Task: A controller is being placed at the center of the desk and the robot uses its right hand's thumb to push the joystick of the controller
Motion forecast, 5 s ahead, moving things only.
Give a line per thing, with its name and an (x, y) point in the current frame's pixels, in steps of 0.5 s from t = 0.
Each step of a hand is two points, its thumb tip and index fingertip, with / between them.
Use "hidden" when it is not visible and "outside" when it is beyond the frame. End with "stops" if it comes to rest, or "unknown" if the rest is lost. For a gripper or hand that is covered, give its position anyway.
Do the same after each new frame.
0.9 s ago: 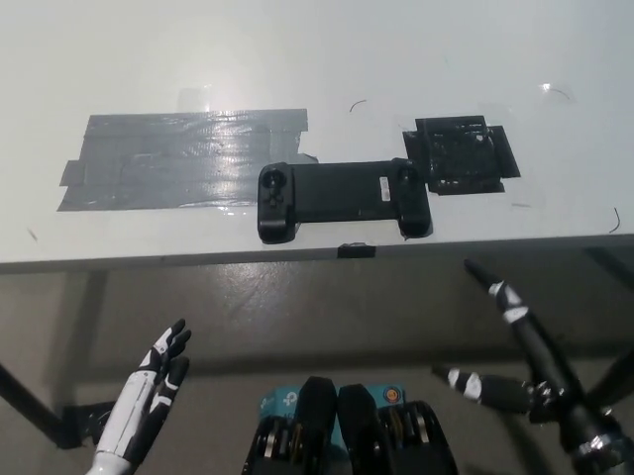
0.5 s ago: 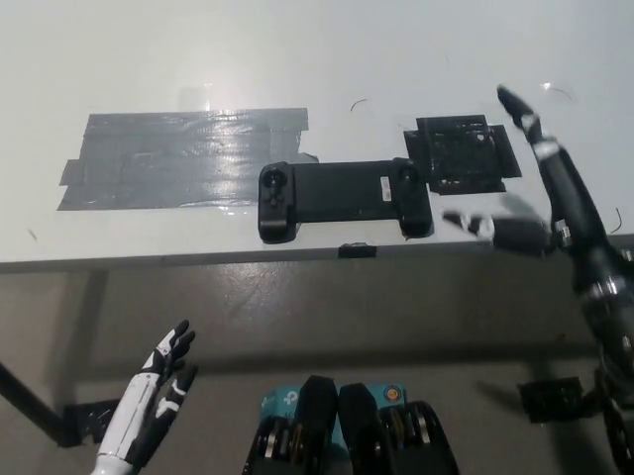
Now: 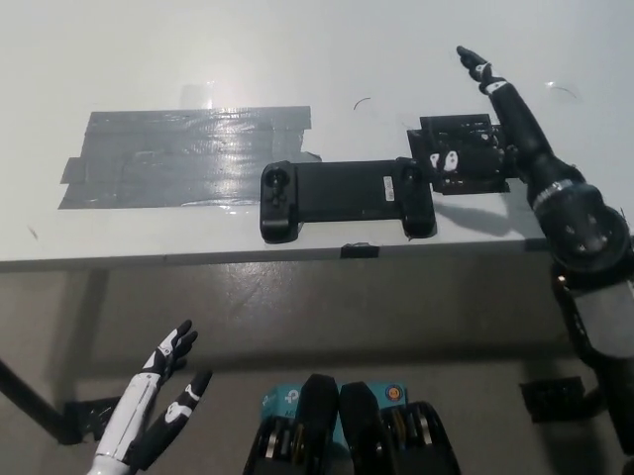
left robot hand: (209, 372)/(189, 322) (212, 373)/(189, 321) (217, 374)/(192, 320) (217, 373)/(191, 318) (215, 370)/(190, 316) (215, 366)/(191, 312) (216, 362)/(191, 308) (217, 361)/(192, 307) (217, 357)/(193, 305) (215, 342)/(194, 294) (212, 339)/(191, 290)
right robot hand: (416, 161)/(459, 48) (398, 171)/(434, 79) (393, 183)/(429, 102) (394, 177)/(436, 107) (401, 171)/(447, 101) (406, 167)/(459, 98) (414, 153)/(471, 84) (453, 70)/(527, 2) (474, 72)/(560, 13) (448, 233)/(533, 103) (418, 368)/(463, 252)

